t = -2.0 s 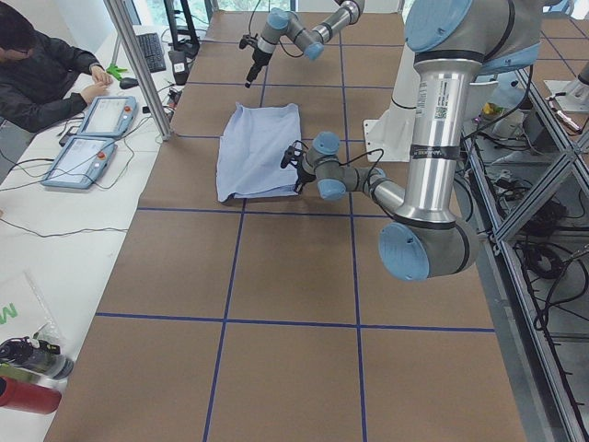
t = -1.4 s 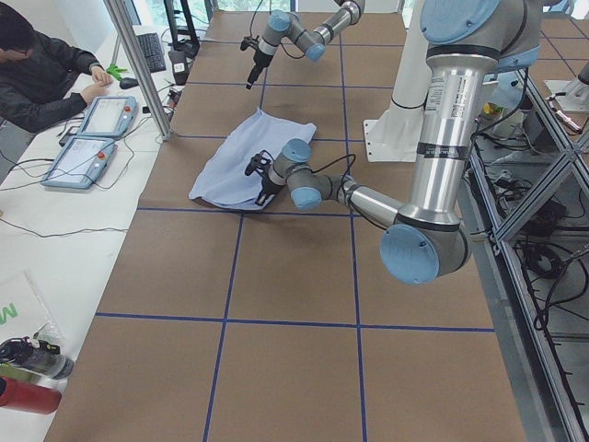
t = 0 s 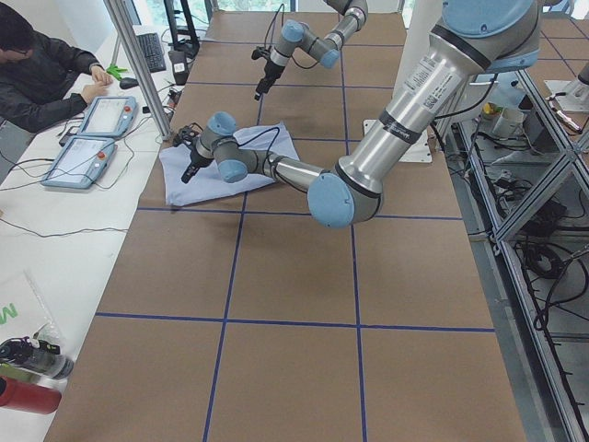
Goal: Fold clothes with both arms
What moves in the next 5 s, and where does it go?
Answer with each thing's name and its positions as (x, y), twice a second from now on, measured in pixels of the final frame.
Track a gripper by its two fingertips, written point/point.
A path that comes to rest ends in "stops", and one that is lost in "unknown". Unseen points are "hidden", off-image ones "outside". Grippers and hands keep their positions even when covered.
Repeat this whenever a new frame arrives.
robot's left gripper: (185, 181)/(193, 172) (194, 184)/(207, 169) (196, 185)/(209, 169) (196, 185)/(209, 169) (196, 185)/(209, 169) (196, 185)/(209, 169) (196, 185)/(209, 169) (197, 182)/(210, 166) (218, 177)/(229, 159) (270, 167)/(272, 145) (293, 165)/(291, 149)
robot's right gripper: (257, 101)/(265, 94) (272, 118)/(284, 113) (280, 134)/(292, 129) (279, 140)/(291, 134) (279, 140)/(290, 135) (279, 140)/(287, 136) (282, 138)/(282, 138) (280, 136)/(281, 136) (282, 125)/(283, 125) stops

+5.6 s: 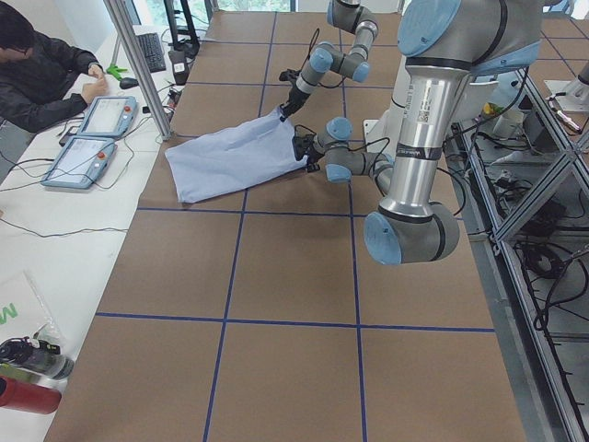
light blue shirt: (237, 158) (237, 158) (237, 157) (250, 149) (267, 139) (285, 129) (284, 133) (279, 136) (275, 138) stops
robot's left gripper: (304, 168)/(301, 153) (305, 170)/(302, 157) (304, 161)/(304, 161) (309, 139)/(309, 139) (320, 122)/(320, 121) (332, 105)/(332, 105) (313, 112)/(313, 111) (280, 120)/(280, 120) (258, 137)/(258, 136) (249, 151)/(249, 151) (246, 157)/(246, 155)
robot's right gripper: (282, 122)/(283, 122) (282, 122)/(283, 122) (282, 121)/(283, 121) (295, 108)/(296, 108) (323, 86)/(323, 86) (324, 74)/(325, 73) (306, 81)/(307, 81) (282, 95)/(282, 95) (264, 116)/(264, 115) (260, 120)/(260, 120) (257, 119)/(259, 118)

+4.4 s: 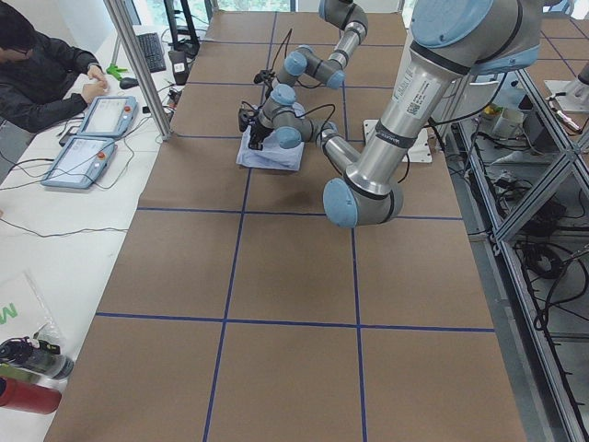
robot's left gripper: (250, 148)/(250, 148) (247, 157)/(247, 156) (241, 159)/(244, 145) (235, 164)/(243, 146) (239, 163)/(247, 145) (242, 163)/(250, 144) (247, 162)/(255, 143) (249, 156)/(261, 139) (225, 179)/(244, 164) (208, 250)/(229, 227) (214, 326)/(229, 293)
robot's right gripper: (260, 120)/(260, 120) (258, 119)/(259, 119) (252, 118)/(260, 111) (261, 136)/(268, 125) (249, 136)/(256, 123) (239, 128)/(247, 115) (235, 110)/(243, 98) (258, 54)/(260, 41) (277, 7)/outside outside (307, 3)/outside

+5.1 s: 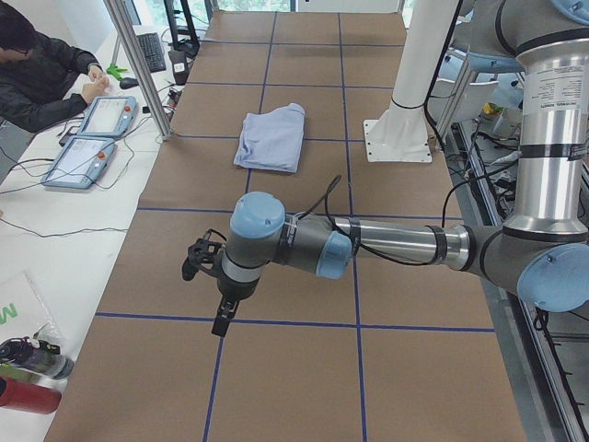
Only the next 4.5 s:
robot's left gripper: (225, 335)/(238, 301) (259, 342)/(266, 306) (258, 339)/(266, 304) (259, 341)/(267, 306) (260, 343)/(268, 308) (263, 347)/(271, 311) (263, 346)/(271, 311) (264, 348)/(272, 313) (267, 350)/(274, 314) (270, 351)/(276, 315)
robot's right gripper: (309, 5)/outside (311, 9)/(309, 1) (314, 11)/(311, 2) (317, 12)/(315, 4) stops

